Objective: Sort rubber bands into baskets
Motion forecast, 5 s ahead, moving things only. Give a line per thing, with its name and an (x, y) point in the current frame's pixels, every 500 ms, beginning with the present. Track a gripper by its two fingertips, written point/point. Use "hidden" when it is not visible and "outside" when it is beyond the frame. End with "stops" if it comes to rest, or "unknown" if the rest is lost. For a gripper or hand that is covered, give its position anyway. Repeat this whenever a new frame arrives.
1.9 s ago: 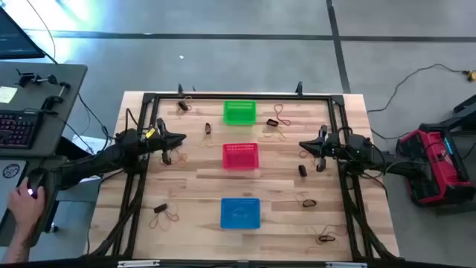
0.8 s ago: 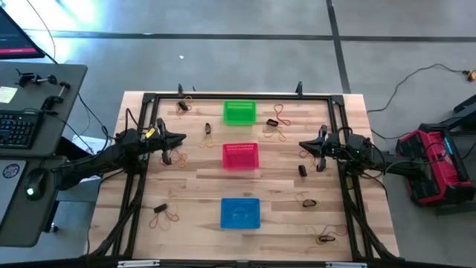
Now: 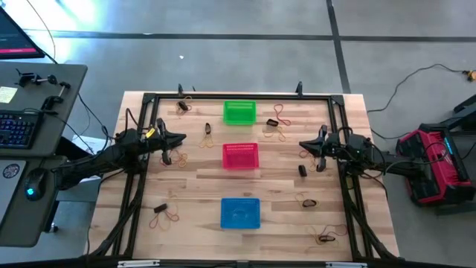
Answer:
robot's right gripper: (300, 143)/(300, 143) (302, 137)/(302, 137) (300, 133)/(300, 133) (290, 125)/(290, 125) (280, 125)/(280, 125) (275, 122)/(278, 117) (272, 125)/(275, 120) (272, 124)/(276, 115) (272, 125)/(276, 115) (272, 128)/(275, 119) (273, 123)/(273, 122)

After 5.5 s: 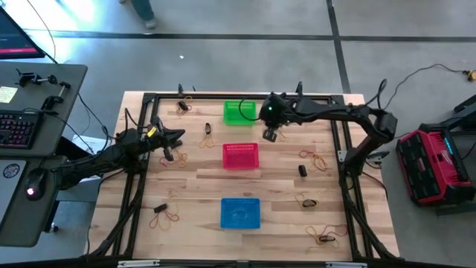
black rubber band bundle: hidden hidden hidden (272, 123) (272, 123) (272, 123) (272, 123) (272, 123) (272, 123) (265, 129) (252, 139)
robot's right gripper: (264, 123)/(264, 123) (276, 123)/(277, 120) (272, 125)/(275, 117) (271, 127)/(273, 119) (270, 129)/(272, 122) (270, 129)/(272, 124) (271, 129)/(272, 124) (272, 128)/(272, 127) (272, 126)/(272, 126) (263, 135)/(263, 135) (242, 147)/(242, 147)

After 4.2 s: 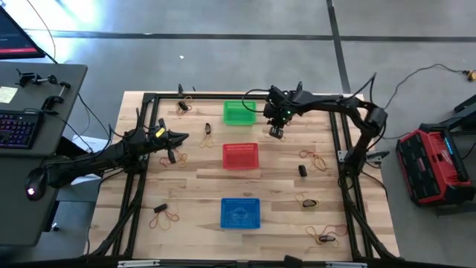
black rubber band bundle: (272, 122) (259, 133) (246, 144) (239, 150) hidden hidden hidden (244, 156) stops
robot's right gripper: (272, 126)/(272, 126) (252, 143)/(252, 143) (240, 148)/(240, 148) (240, 156)/(240, 156) (241, 159)/(241, 159) (242, 160)/(243, 156) (239, 151)/(239, 150) (232, 139)/(232, 139) (244, 137)/(244, 137) (253, 136)/(253, 136) (254, 135)/(254, 135)

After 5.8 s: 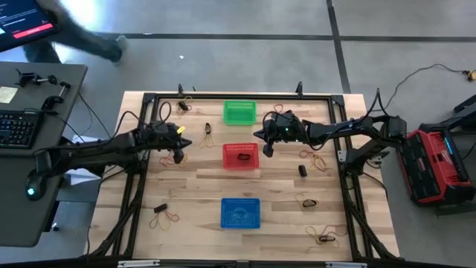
black rubber band bundle: (207, 128) (207, 128) (207, 128) (207, 128) hidden hidden hidden hidden (239, 150) (242, 153) (241, 154)
robot's left gripper: (192, 142)/(192, 142) (195, 140)/(195, 142) (200, 136)/(202, 140) (202, 136)/(206, 142) (204, 127)/(209, 133) (205, 128)/(209, 132) (209, 126)/(209, 126) (226, 142)/(226, 142) (236, 155)/(235, 155) (237, 157)/(237, 157) (237, 156)/(237, 158)

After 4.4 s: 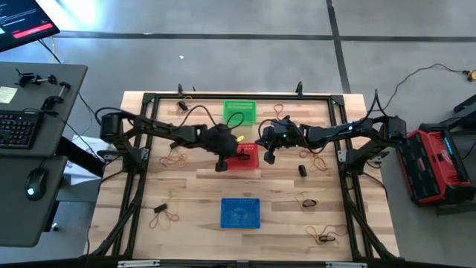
robot's left gripper: (237, 156)/(237, 156) (237, 156)/(237, 158) (237, 155)/(237, 160) (240, 149)/(239, 156) (228, 145)/(228, 152) (222, 145)/(222, 152) (221, 146)/(221, 153) (219, 139)/(219, 146) (218, 138)/(219, 145) (218, 138)/(219, 145) (212, 140)/(213, 143)
robot's right gripper: (255, 143)/(255, 143) (255, 143)/(255, 143) (255, 143)/(255, 143) (256, 144)/(256, 144) (248, 153)/(248, 153) (246, 154)/(246, 154) (238, 153)/(238, 153) (244, 154)/(244, 154) (235, 154)/(235, 154) (236, 153)/(236, 153) (234, 145)/(234, 145)

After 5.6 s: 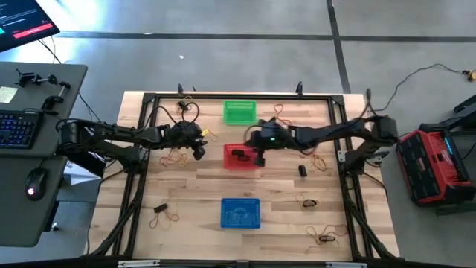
yellow rubber band: (210, 136) (210, 136) (210, 136) (211, 133) (214, 130) (216, 126) (225, 119) (235, 110) (239, 111) stops
robot's left gripper: (204, 137)/(207, 142) (201, 134)/(206, 142) (199, 134)/(205, 142) (202, 137)/(206, 144) (207, 136)/(207, 136) (219, 122)/(219, 122) (226, 107)/(226, 107) (230, 99)/(230, 99) (238, 104)/(238, 104) (237, 107)/(237, 109) (237, 107)/(239, 112)

